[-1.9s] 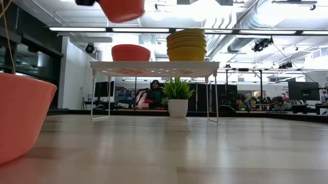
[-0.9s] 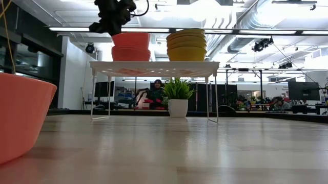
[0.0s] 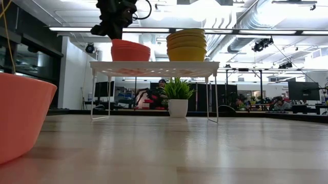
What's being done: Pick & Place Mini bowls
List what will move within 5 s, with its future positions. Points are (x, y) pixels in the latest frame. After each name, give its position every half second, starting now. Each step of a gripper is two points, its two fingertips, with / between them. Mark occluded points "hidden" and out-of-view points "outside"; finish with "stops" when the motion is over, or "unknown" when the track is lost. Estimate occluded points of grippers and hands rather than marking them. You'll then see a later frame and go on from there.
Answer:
robot's left gripper: (117, 45)/(119, 44) (119, 40)/(122, 37) (116, 22)/(118, 19) (112, 17)/(114, 12) (54, 15)/(55, 2) outside outside (37, 73)/(33, 63) (41, 77)/(25, 69) (44, 76)/(25, 68) (37, 94)/(16, 87)

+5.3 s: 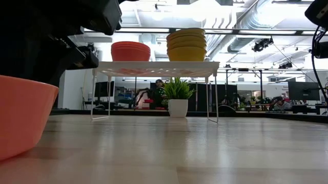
red mini bowl: (22, 116) (22, 116) (28, 117) (49, 83) (78, 40) hidden hidden hidden (144, 19) (139, 33) (135, 34)
robot's left gripper: (42, 94)/(24, 87) (39, 93)/(23, 87) (38, 91)/(37, 91) (52, 80)/(52, 80) (83, 49)/(83, 49) outside outside (137, 7)/(137, 7) (131, 23)/(131, 23) (125, 34)/(125, 34) (123, 38)/(123, 38)

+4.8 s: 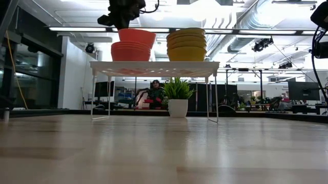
red mini bowl: (136, 40) (132, 25) (128, 10) (122, 14) (125, 30) (129, 37) (131, 44) (132, 48) stops
robot's left gripper: (123, 37)/(123, 37) (123, 36)/(123, 36) (116, 12)/(116, 12) (103, 19)/(103, 19) (111, 29)/(111, 29) (115, 38)/(115, 38) (115, 40)/(116, 40) (121, 29)/(126, 26) (110, 15)/(112, 12) (94, 42)/(94, 38) (87, 55)/(85, 52)
robot's right gripper: outside outside outside outside outside outside outside outside/(327, 1) outside/(303, 1) outside (281, 4)/(280, 13)

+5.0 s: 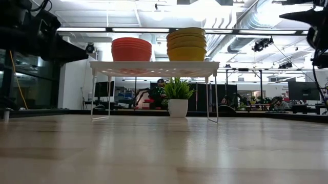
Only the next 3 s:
robot's right gripper: (281, 4)/(280, 13) outside (270, 12)/(264, 20) (260, 28)/(257, 34) stops

